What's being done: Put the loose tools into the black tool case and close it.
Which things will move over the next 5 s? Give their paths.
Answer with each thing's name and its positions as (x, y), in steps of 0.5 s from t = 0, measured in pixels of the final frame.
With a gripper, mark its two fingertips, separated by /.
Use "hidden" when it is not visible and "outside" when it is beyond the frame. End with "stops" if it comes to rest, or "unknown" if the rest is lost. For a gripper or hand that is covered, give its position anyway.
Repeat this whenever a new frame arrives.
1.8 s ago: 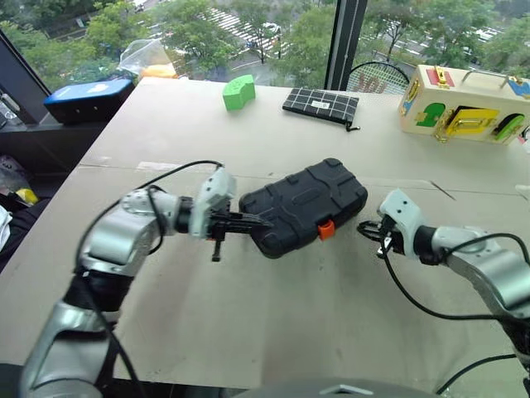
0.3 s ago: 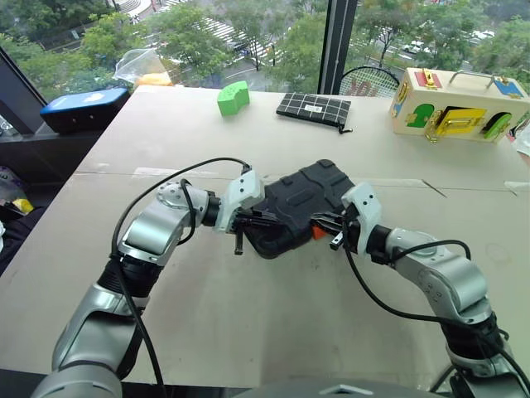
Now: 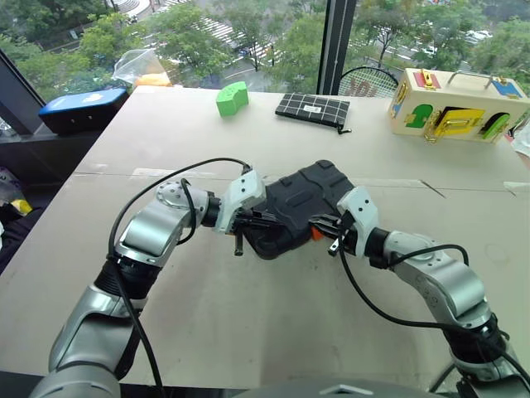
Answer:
right gripper: (311, 217)/(309, 221) (312, 225)/(311, 227) (320, 233)/(318, 235) (320, 218)/(318, 221) (319, 221)/(318, 224) (326, 230)/(325, 233) (320, 235)/(319, 238) (314, 239)/(312, 241) (319, 236)/(312, 241) (324, 232)/(312, 240) (326, 230)/(312, 239)

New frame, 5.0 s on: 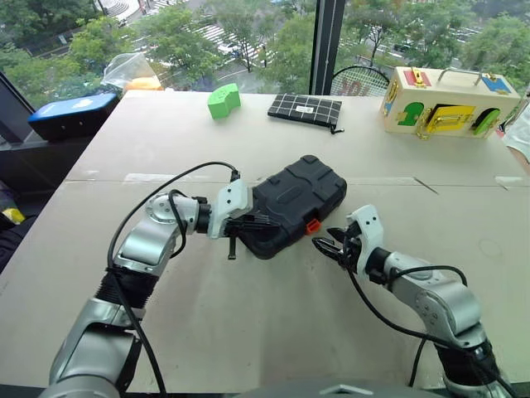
right gripper: (326, 230)/(312, 239) (316, 232)/(314, 235) (313, 230)/(311, 233) (316, 225)/(315, 227) (307, 228)/(306, 231) (303, 215)/(301, 217) (321, 214)/(311, 223) (322, 225)/(317, 230) (314, 233)/(313, 235) (306, 231)/(304, 233) (305, 226)/(303, 229)

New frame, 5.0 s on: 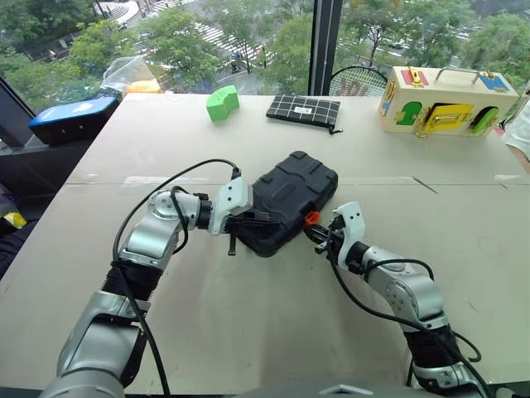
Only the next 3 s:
left gripper: (279, 221)/(279, 224) (280, 221)/(280, 224) (280, 221)/(280, 225) (280, 221)/(280, 225) (280, 221)/(280, 225) (274, 222)/(276, 229) (253, 222)/(264, 250)
right gripper: (305, 226)/(303, 229) (310, 226)/(308, 228) (316, 206)/(314, 209) (326, 216)/(325, 218) (319, 214)/(317, 216) (327, 206)/(321, 214) (386, 198)/(359, 232)

